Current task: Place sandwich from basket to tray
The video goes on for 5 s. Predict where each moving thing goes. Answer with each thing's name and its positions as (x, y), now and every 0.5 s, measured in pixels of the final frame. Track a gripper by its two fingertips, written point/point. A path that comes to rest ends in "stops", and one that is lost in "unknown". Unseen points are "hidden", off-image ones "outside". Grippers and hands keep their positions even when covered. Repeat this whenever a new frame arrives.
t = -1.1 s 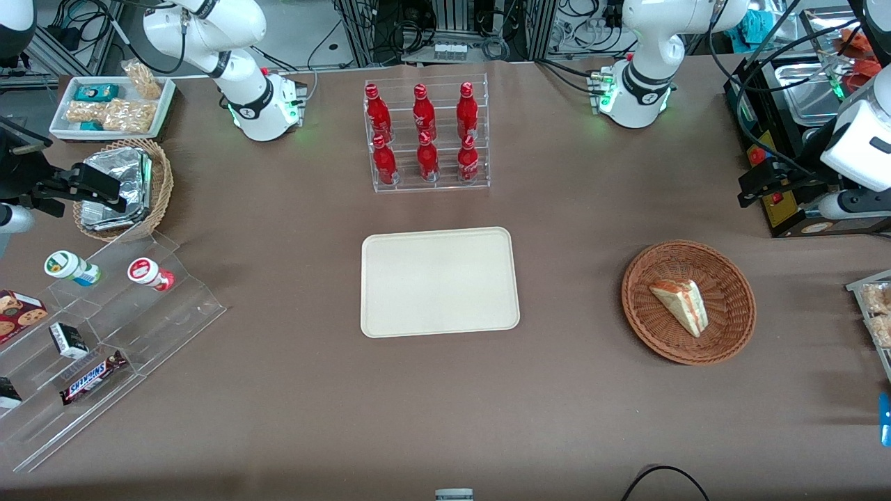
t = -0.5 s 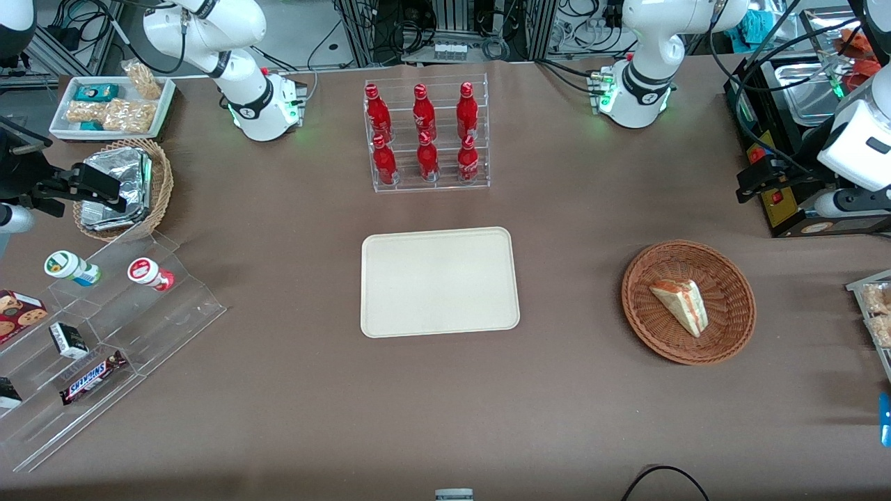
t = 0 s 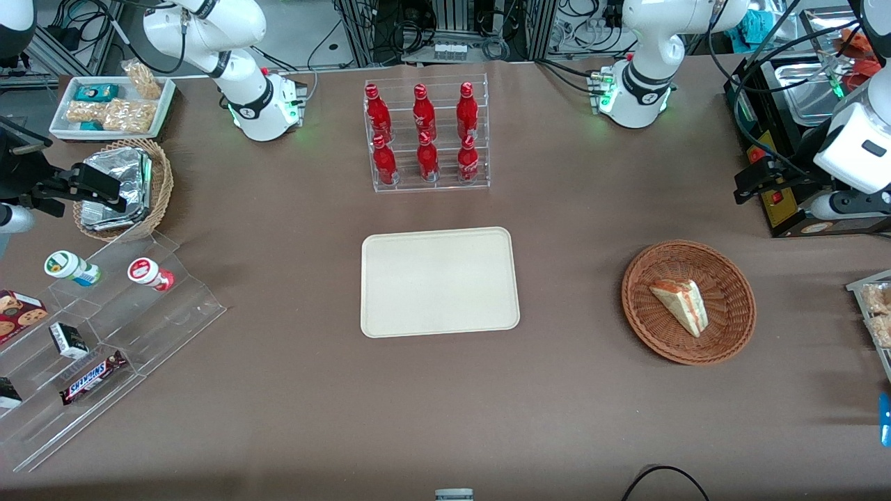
triangular sandwich: (682, 305) (682, 305) (682, 305) (682, 305) (682, 305) (668, 299) (640, 288) (540, 286) (470, 284) (447, 287) (440, 289)
gripper: (739, 199)/(795, 195) (706, 224)/(756, 220) (670, 268)/(711, 263) (677, 295)/(705, 272) (670, 306)/(690, 282) (674, 299)/(681, 293) (633, 272)/(639, 269) (533, 265)/(540, 264) (455, 261)/(460, 260) (441, 273)/(447, 272) (430, 273)/(444, 271)

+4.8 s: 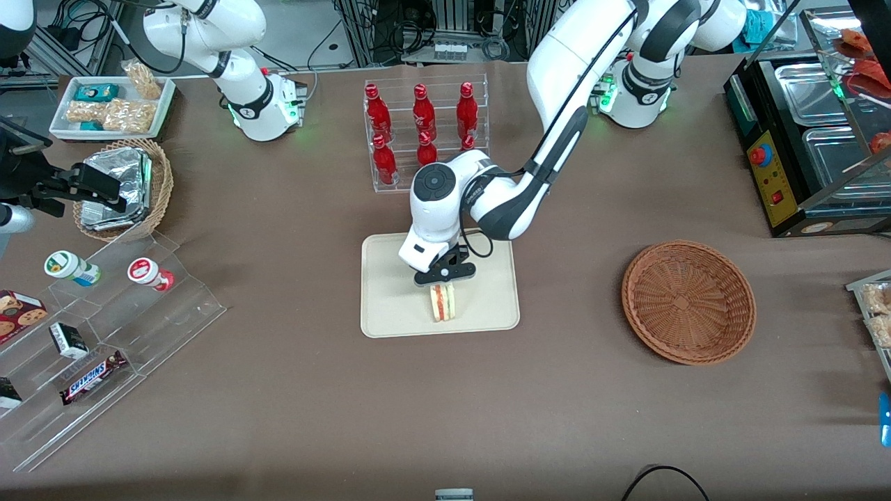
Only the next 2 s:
gripper: (436, 274)/(442, 273) (418, 274)/(450, 268) (458, 264)/(498, 255) (549, 260)/(594, 254) (672, 217)/(724, 217)

